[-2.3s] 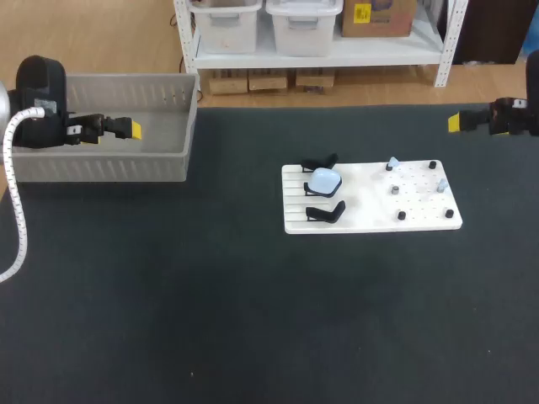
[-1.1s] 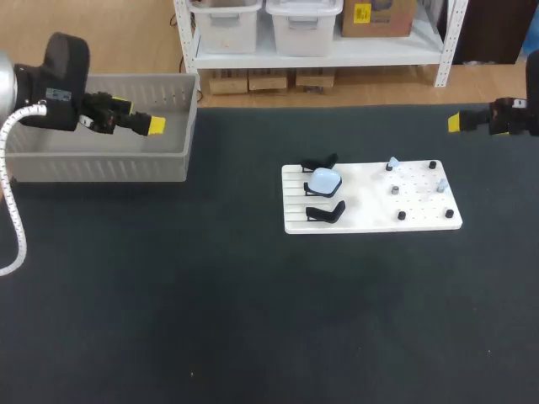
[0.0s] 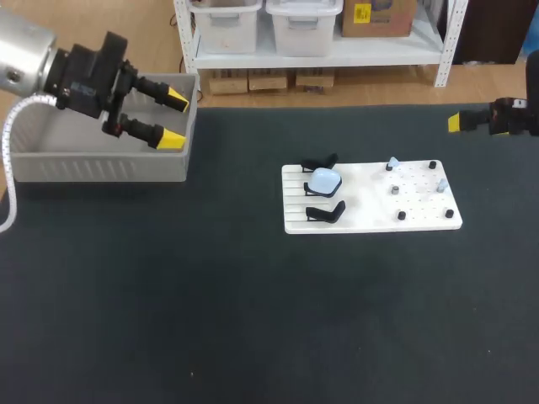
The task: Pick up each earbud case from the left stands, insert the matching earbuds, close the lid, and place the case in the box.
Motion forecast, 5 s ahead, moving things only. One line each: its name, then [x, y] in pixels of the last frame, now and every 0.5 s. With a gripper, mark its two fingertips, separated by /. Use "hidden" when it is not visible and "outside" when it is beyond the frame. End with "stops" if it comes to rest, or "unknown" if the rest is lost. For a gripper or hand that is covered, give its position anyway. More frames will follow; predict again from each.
robot's left gripper: [186, 107]/[183, 140] [209, 122]/[204, 158] [241, 136]/[235, 169] [267, 144]/[262, 177] [286, 157]/[283, 189] [297, 167]/[295, 195] [304, 172]/[302, 194] [310, 175]/[309, 193] [314, 175]/[313, 191] [318, 175]/[316, 192] [320, 176]/[319, 192]

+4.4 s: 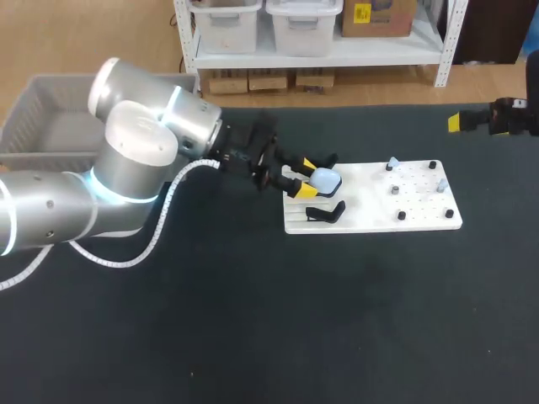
light blue earbud case: [324, 180] [324, 180] [324, 180] [325, 177] [323, 167] [319, 153] [317, 143] stops
robot's left gripper: [317, 175]/[316, 192] [320, 176]/[318, 191] [322, 177]/[321, 192] [323, 180]/[323, 188] [316, 152]/[315, 160] [316, 139]/[315, 149] [319, 144]/[318, 154] stops
robot's right gripper: [451, 127]/[489, 129] [451, 127]/[489, 129] [451, 127]/[489, 129] [451, 127]/[489, 129] [451, 127]/[489, 129] [451, 127]/[489, 129] [451, 127]/[489, 129] [451, 127]/[489, 129] [451, 127]/[489, 129] [441, 128]/[479, 126] [414, 158]/[448, 145]

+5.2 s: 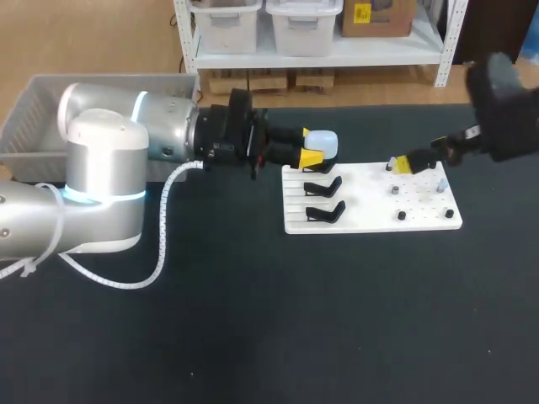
robot's right gripper: [396, 167]/[431, 150] [347, 165]/[384, 148] [330, 159]/[368, 148] [324, 156]/[361, 147] [323, 153]/[360, 145] [327, 136]/[365, 130] [369, 125]/[408, 108] [421, 150]/[467, 131] [432, 176]/[476, 157] [434, 185]/[468, 170] [431, 188]/[455, 179]

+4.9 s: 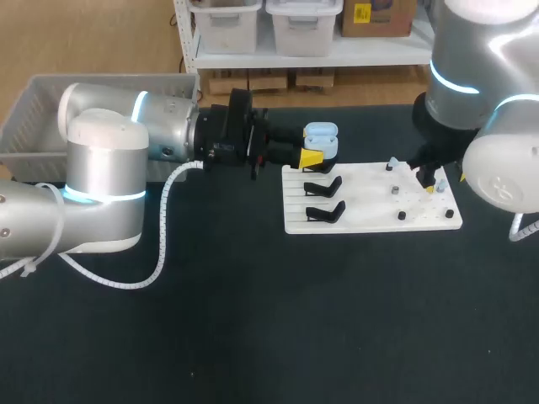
light blue earbud: [443, 184] [443, 184] [443, 184] [443, 184] [443, 184] [443, 184] [441, 181] [430, 167] [395, 157] [371, 153] [347, 139]
robot's right gripper: [431, 189]/[457, 178] [433, 187]/[455, 178] [436, 186]/[455, 180] [438, 188]/[452, 183] [438, 188]/[451, 183] [438, 189]/[452, 184] [440, 188]/[449, 185] [434, 173]/[443, 169] [387, 165]/[398, 162] [369, 160]/[380, 156] [359, 147]/[371, 146]

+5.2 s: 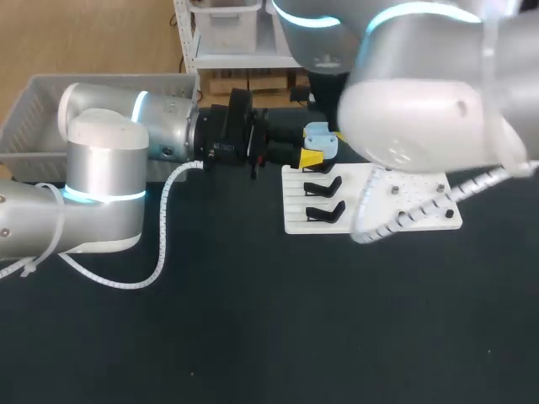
light blue earbud: [328, 129] [333, 133] [331, 132] [326, 132] [322, 131] [323, 134] [324, 136] [326, 139] stops
robot's right gripper: [352, 137]/[363, 138] [332, 136]/[343, 138] [331, 135]/[342, 137] [325, 132]/[335, 136] [323, 132]/[332, 135] [324, 134]/[333, 137] [325, 135]/[333, 139] [320, 132]/[336, 140] [333, 101]/[380, 119] [387, 100]/[422, 113] [387, 130]/[426, 140]

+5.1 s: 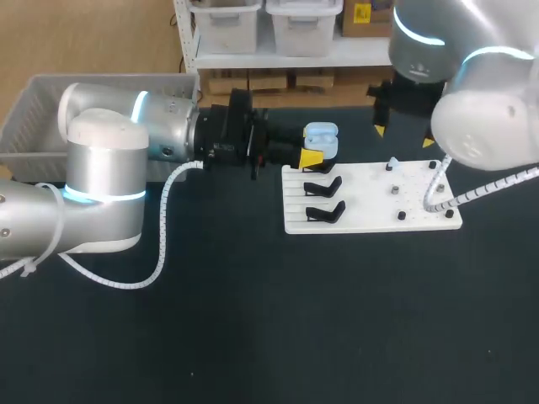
light blue earbud: [392, 162] [392, 162] [392, 162] [392, 162] [392, 162] [392, 162] [392, 162] [399, 146] [407, 126] [400, 114] [371, 114]
robot's right gripper: [387, 134]/[424, 144] [391, 150]/[418, 158] [388, 160]/[411, 167] [386, 163]/[406, 171] [386, 162]/[404, 169] [387, 162]/[402, 167] [387, 164]/[400, 169] [389, 163]/[397, 166] [400, 133]/[409, 136] [399, 106]/[410, 107] [363, 117]/[373, 116]

